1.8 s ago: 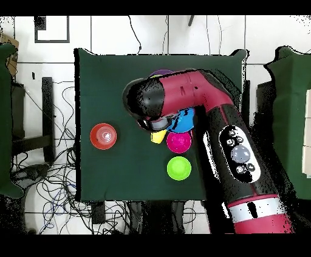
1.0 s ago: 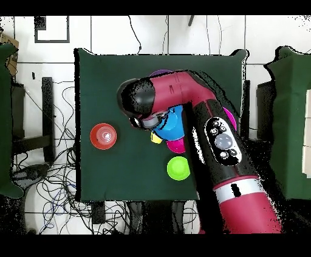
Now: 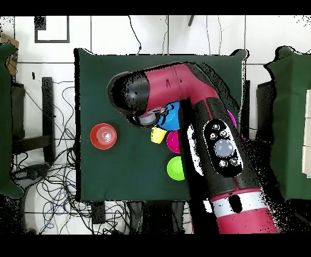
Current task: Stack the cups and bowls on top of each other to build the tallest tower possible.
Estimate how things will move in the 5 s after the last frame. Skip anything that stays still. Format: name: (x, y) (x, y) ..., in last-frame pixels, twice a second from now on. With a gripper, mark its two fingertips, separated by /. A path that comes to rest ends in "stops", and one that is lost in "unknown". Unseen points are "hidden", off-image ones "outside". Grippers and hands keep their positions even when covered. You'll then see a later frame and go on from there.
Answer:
blue bowl: (172, 110) (173, 106) (170, 96) (170, 93) (174, 95) (173, 95) (169, 95) (167, 96) (168, 100) stops
gripper: (151, 117)/(151, 117) (154, 114)/(154, 114) (149, 103)/(149, 103) (149, 100)/(149, 100) (153, 101)/(153, 101) (153, 102)/(153, 102) (148, 102)/(148, 102) (148, 103)/(148, 103) (149, 105)/(149, 105) (149, 105)/(149, 105) (151, 103)/(151, 103)

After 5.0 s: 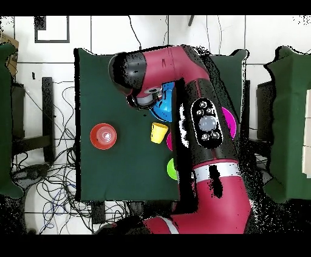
blue bowl: (169, 101) (158, 100) (150, 90) (154, 88) (162, 90) (169, 93) (174, 96) (171, 97) (166, 95) (163, 92) (165, 91)
large green bowl: hidden hidden hidden (151, 90) (152, 91) (157, 94) (161, 97) (163, 97) hidden hidden (161, 94)
gripper: (151, 103)/(151, 103) (141, 100)/(141, 100) (131, 95)/(131, 95) (134, 95)/(134, 95) (143, 96)/(143, 96) (155, 101)/(155, 101) (156, 104)/(156, 104) (154, 104)/(154, 104) (149, 103)/(149, 103) (146, 99)/(146, 99) (147, 98)/(147, 98)

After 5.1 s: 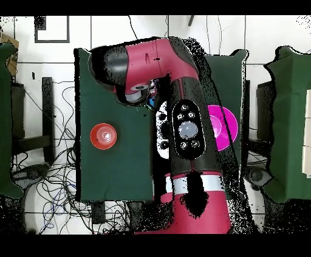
blue bowl: (165, 91) (167, 91) (169, 89) (167, 85) (162, 86) (157, 87) (157, 88) (159, 88) (160, 87) (164, 88) (165, 88)
gripper: (147, 98)/(147, 98) (148, 99)/(148, 99) (150, 97)/(150, 97) (151, 93)/(151, 93) (146, 95)/(146, 95) (139, 100)/(139, 100) (139, 100)/(139, 100) (141, 100)/(141, 100) (143, 97)/(143, 97) (146, 97)/(146, 97) (147, 98)/(147, 98)

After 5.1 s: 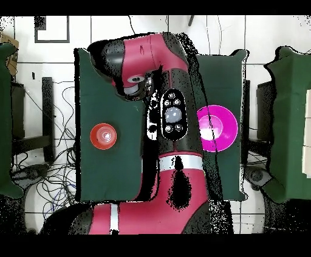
gripper: (147, 98)/(147, 98) (144, 98)/(144, 98) (147, 100)/(147, 100) (151, 103)/(151, 103) (151, 101)/(151, 101) (144, 101)/(144, 101) (145, 101)/(145, 101) (146, 101)/(146, 101) (147, 98)/(147, 98) stops

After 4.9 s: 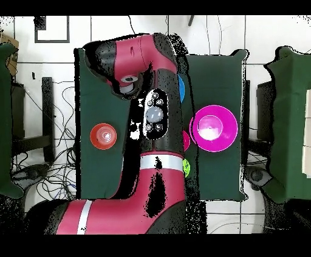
blue bowl: (164, 89) (160, 89) (158, 87) (158, 85) (158, 85) (158, 85) (158, 86) (158, 86) (155, 84) (153, 81) (147, 76)
large green bowl: hidden (158, 93) (159, 93) (159, 94) (159, 94) (159, 94) (158, 94) (158, 94) (157, 93) (155, 92) (147, 80)
gripper: (147, 96)/(147, 96) (145, 94)/(145, 94) (142, 91)/(142, 91) (142, 90)/(142, 90) (142, 90)/(142, 90) (143, 91)/(143, 91) (142, 91)/(142, 91) (141, 90)/(141, 90) (138, 87)/(138, 87) (135, 85)/(135, 85) (129, 81)/(129, 81)

